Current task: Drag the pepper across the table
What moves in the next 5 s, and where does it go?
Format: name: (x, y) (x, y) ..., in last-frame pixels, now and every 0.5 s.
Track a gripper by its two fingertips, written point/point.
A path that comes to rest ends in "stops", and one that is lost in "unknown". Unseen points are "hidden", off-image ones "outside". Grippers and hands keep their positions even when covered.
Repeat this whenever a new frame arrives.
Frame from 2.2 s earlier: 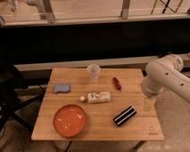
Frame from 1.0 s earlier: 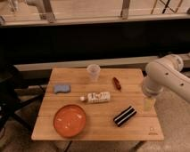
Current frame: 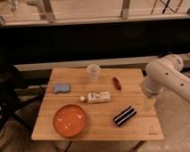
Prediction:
robot's right gripper: (144, 110)/(139, 88) (144, 110)/(139, 88) (144, 110)/(139, 88) (143, 107)/(136, 86) (139, 103)/(131, 83) (134, 99)/(126, 81) (134, 98)/(124, 80) (133, 96)/(122, 79) (132, 94)/(121, 78) (131, 93)/(120, 78) (131, 92)/(119, 78)

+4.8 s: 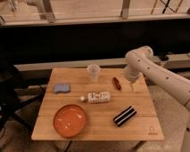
robot's right gripper: (131, 92)/(119, 78) (131, 91)/(119, 78) (132, 90)/(118, 77) (132, 89)/(118, 77) (132, 88)/(118, 77) (132, 87)/(117, 77) (132, 86)/(116, 78) (130, 87)/(114, 80) (128, 87)/(112, 81) (127, 88)/(111, 83) (125, 88)/(109, 83)

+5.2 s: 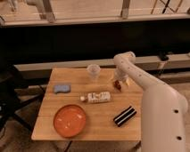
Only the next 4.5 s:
red chili pepper: (117, 84) (117, 84) (117, 84) (117, 84) (115, 83) (115, 84) (117, 85) (118, 87) (118, 88) (118, 89)
robot's right gripper: (125, 88)/(109, 84) (123, 88)/(107, 84) (123, 88)/(107, 84) (120, 88)/(108, 85) (116, 87)/(110, 86) (115, 88)/(113, 87) (116, 89)/(114, 89) (117, 91)/(115, 90) (117, 92)/(115, 91) (116, 94)/(114, 93)

